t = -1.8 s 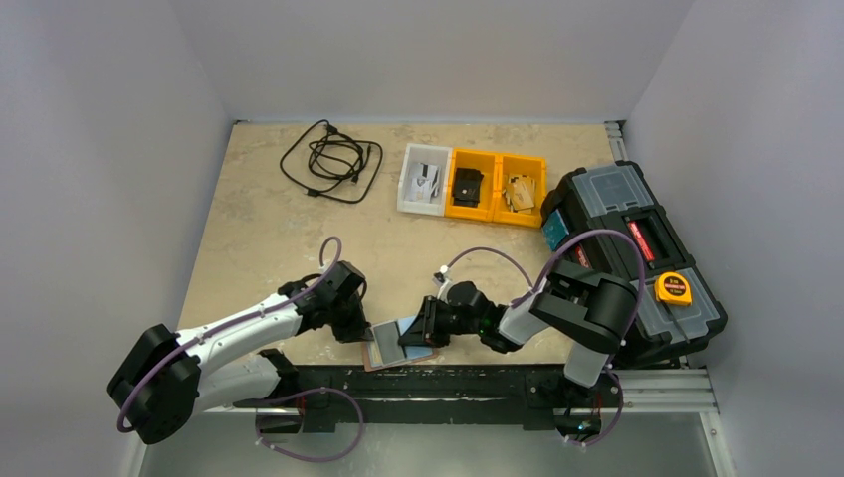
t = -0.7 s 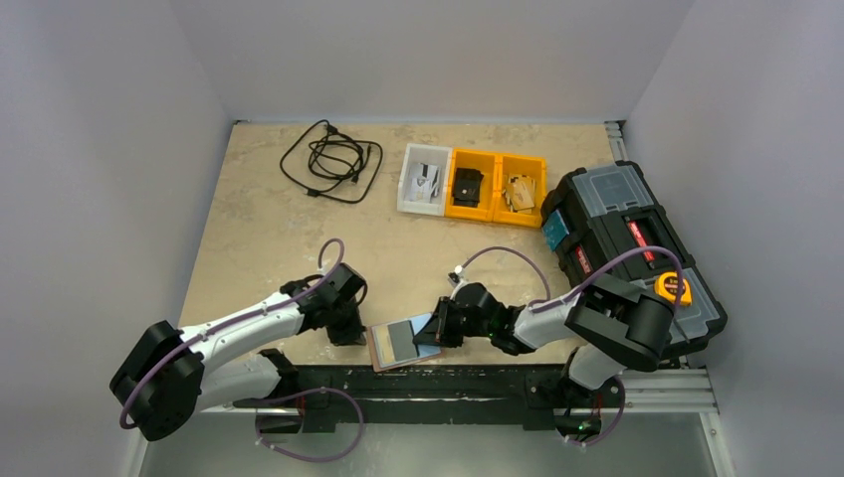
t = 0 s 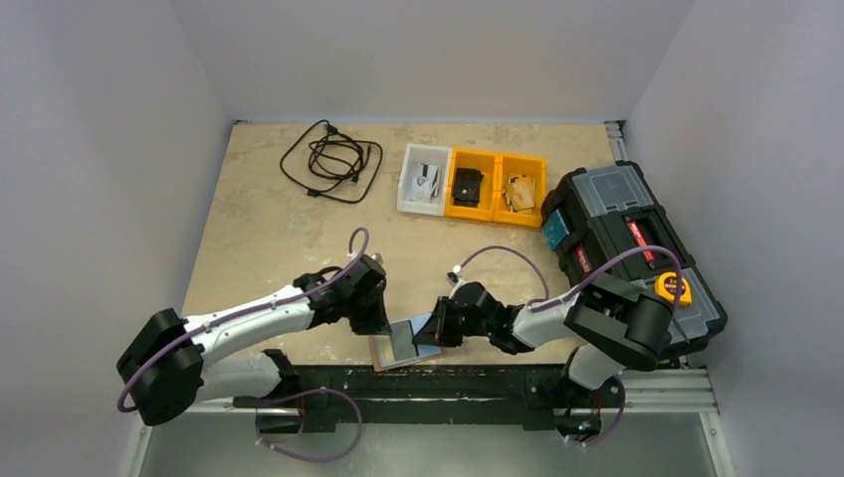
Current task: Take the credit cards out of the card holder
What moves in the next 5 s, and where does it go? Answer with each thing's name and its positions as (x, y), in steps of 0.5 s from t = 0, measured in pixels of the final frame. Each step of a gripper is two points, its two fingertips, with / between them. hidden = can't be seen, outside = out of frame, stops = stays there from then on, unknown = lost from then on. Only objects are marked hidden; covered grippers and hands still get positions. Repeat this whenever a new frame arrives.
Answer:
first black credit card: (402, 340) (404, 340) (406, 339) (411, 336) (411, 336) (411, 336) (420, 332) (430, 327) (440, 314) (458, 250) (476, 185)
robot's left gripper: (390, 331)/(391, 331) (390, 338)/(391, 338) (391, 339)/(392, 338) (392, 339)/(393, 339) (392, 339)/(393, 338) (392, 338)/(394, 338) (392, 338)/(394, 338) (392, 338)/(394, 338) (391, 336)/(392, 336) (366, 311)/(393, 308) (347, 316)/(378, 312)
robot's right gripper: (414, 339)/(415, 339) (415, 338)/(416, 339) (417, 337)/(418, 337) (423, 332)/(424, 333) (417, 329)/(423, 331) (413, 331)/(415, 331) (417, 331)/(420, 332) (427, 329)/(428, 329) (445, 317)/(447, 317) (449, 272)/(450, 272) (483, 181)/(485, 182)

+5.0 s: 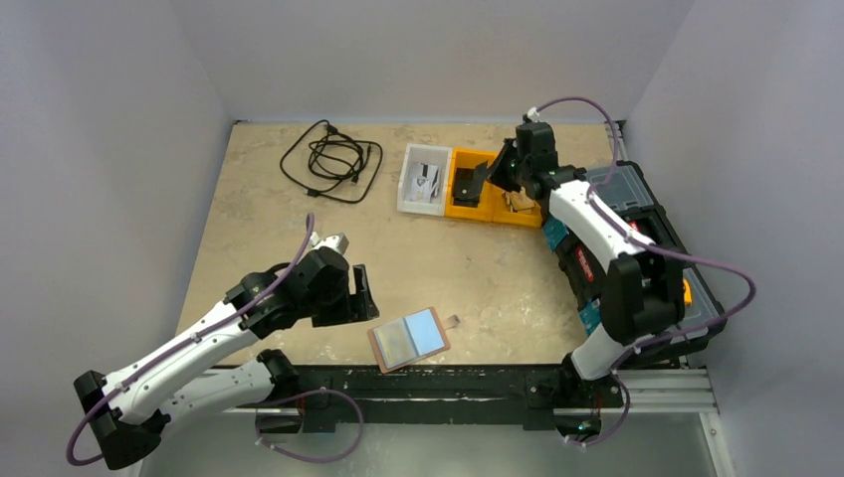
robot's left gripper: (346, 316)/(377, 312) (340, 319)/(371, 315) (339, 319)/(370, 315) (332, 323)/(363, 316) (326, 328)/(356, 316) (329, 329)/(359, 317) (336, 328)/(365, 317) (357, 328)/(373, 323) (386, 335)/(388, 334) (393, 335)/(395, 335) (410, 329)/(412, 328)
robot's right gripper: (484, 176)/(485, 176) (473, 171)/(476, 172) (474, 166)/(489, 171) (435, 260)/(453, 259) (397, 342)/(416, 334) (388, 350)/(406, 341) (389, 351)/(402, 345) (399, 346)/(402, 345) (407, 343)/(410, 343) (407, 343)/(415, 343) (416, 333)/(429, 333)

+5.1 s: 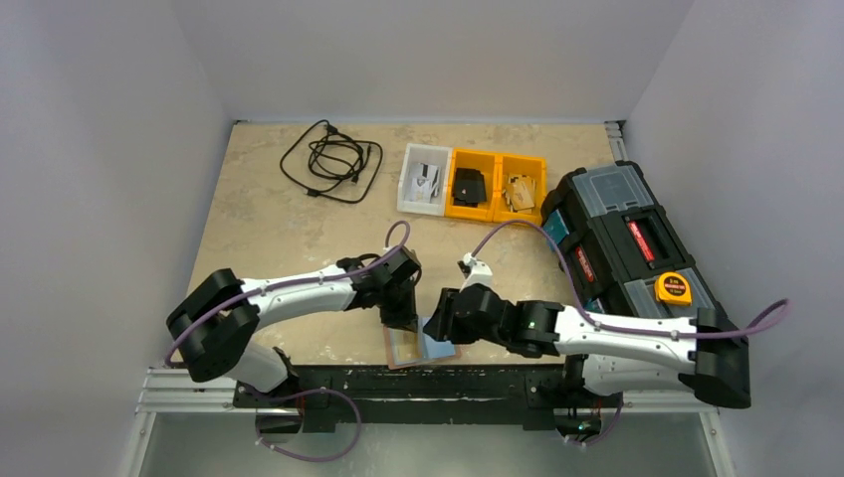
gold credit card: (405, 345) (406, 344) (407, 344) (408, 344) (410, 344) (409, 344) (409, 343) (410, 342) (416, 337) (425, 332) (433, 327)
robot's left gripper: (417, 328)/(419, 328) (426, 331)/(432, 331) (386, 327)/(392, 326) (391, 330)/(394, 329) (392, 337)/(395, 337) stops
robot's right gripper: (425, 328)/(439, 328) (433, 328)/(447, 329) (412, 336)/(424, 336) (409, 335)/(421, 335) (408, 338)/(420, 338) (406, 337)/(416, 339) (415, 339)/(421, 341) (417, 341)/(419, 341) (426, 337)/(427, 337) (420, 338)/(424, 339) (436, 329)/(437, 330)

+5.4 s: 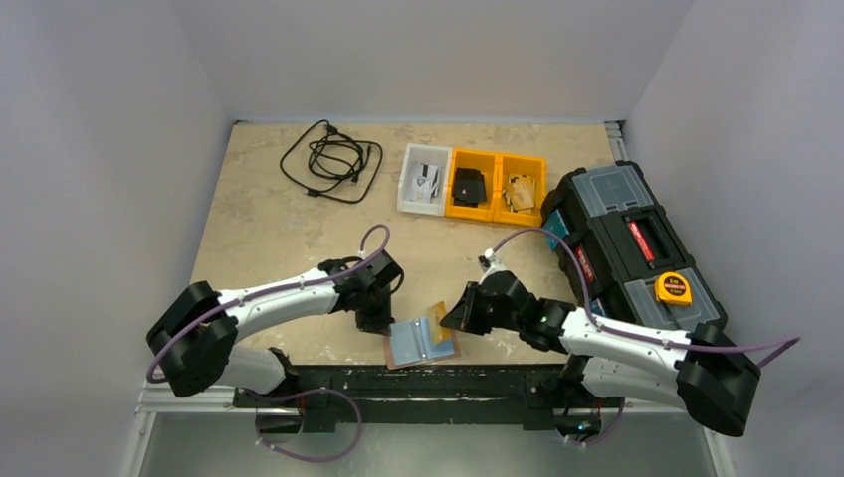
brown card holder with blue sleeves: (421, 340) (421, 340) (421, 340) (421, 340) (421, 340) (421, 340) (421, 340) (421, 340) (417, 341) (409, 344) (404, 344)
gold credit card: (439, 323) (473, 242) (511, 200) (518, 196) (518, 196) hidden (520, 194) stops
robot's left gripper: (389, 332)/(390, 331) (364, 306)/(398, 303) (352, 307)/(386, 305) (348, 307)/(383, 305) (349, 307)/(383, 305) (345, 310)/(380, 307) (336, 320)/(370, 312) (333, 327)/(367, 319) (339, 327)/(373, 319) (358, 330)/(375, 326) (377, 335)/(384, 334)
robot's right gripper: (442, 321)/(443, 322) (472, 244)/(474, 245) (521, 177)/(522, 177) (525, 179)/(527, 179) (511, 179)/(525, 180) (482, 224)/(502, 226) (423, 299)/(442, 296) (402, 345)/(421, 339) (400, 345)/(416, 340) (406, 345)/(408, 345) (402, 345)/(403, 345)

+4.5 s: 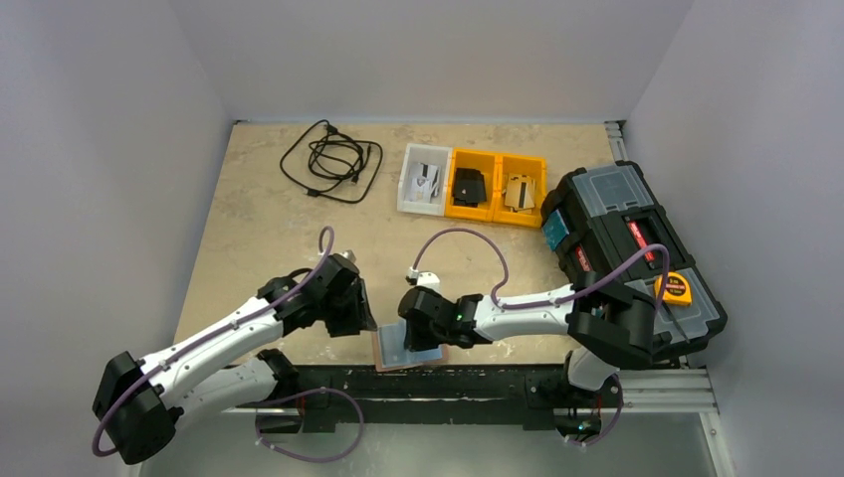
robot's left gripper: (361, 331)/(375, 327) (377, 336)/(385, 334) (379, 342)/(388, 340) (389, 341)/(394, 341) (385, 340)/(387, 340) (388, 340)/(397, 338) (410, 333)/(420, 331) (428, 336)/(448, 333) (429, 334)/(457, 330) (434, 319)/(463, 316) (402, 296)/(430, 291)
robot's right gripper: (406, 345)/(408, 345) (402, 345)/(403, 345) (401, 345)/(402, 345) (401, 345)/(402, 345) (399, 340)/(411, 339) (418, 328)/(431, 327) (429, 325)/(443, 325) (444, 320)/(457, 320) (452, 318)/(466, 319) (458, 307)/(470, 309) (441, 306)/(453, 307)

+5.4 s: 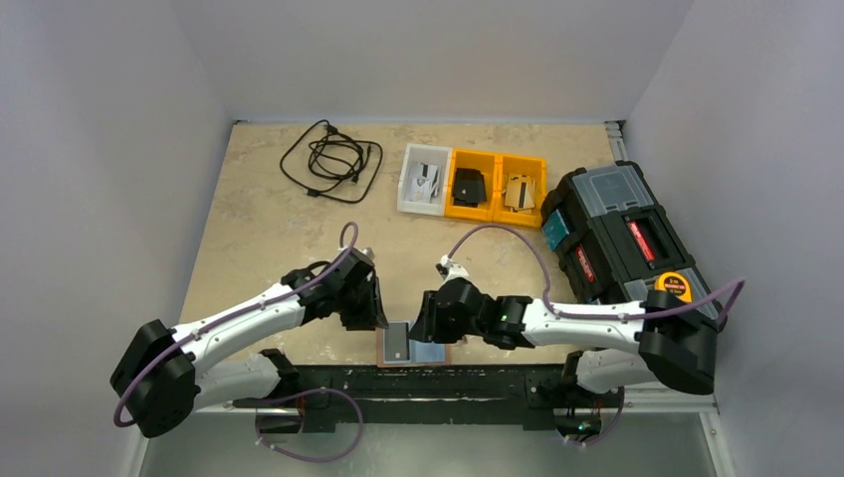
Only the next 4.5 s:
second black credit card: (397, 343) (397, 343) (396, 343) (400, 341) (403, 340) (404, 340) (407, 340) (418, 338) (433, 328) (444, 316)
robot's left gripper: (376, 326)/(386, 324) (378, 328)/(382, 327) (382, 332)/(386, 331) (386, 338)/(388, 337) (393, 339)/(394, 339) (393, 339)/(394, 338) (392, 338)/(394, 338) (392, 338)/(394, 338) (392, 338)/(393, 338) (384, 334)/(392, 332)
robot's right gripper: (410, 334)/(420, 334) (396, 339)/(404, 340) (400, 344)/(409, 345) (398, 342)/(406, 343) (404, 339)/(412, 341) (412, 339)/(416, 340) (418, 337)/(419, 337) (423, 332)/(429, 334) (428, 327)/(429, 328) (446, 296)/(447, 296)

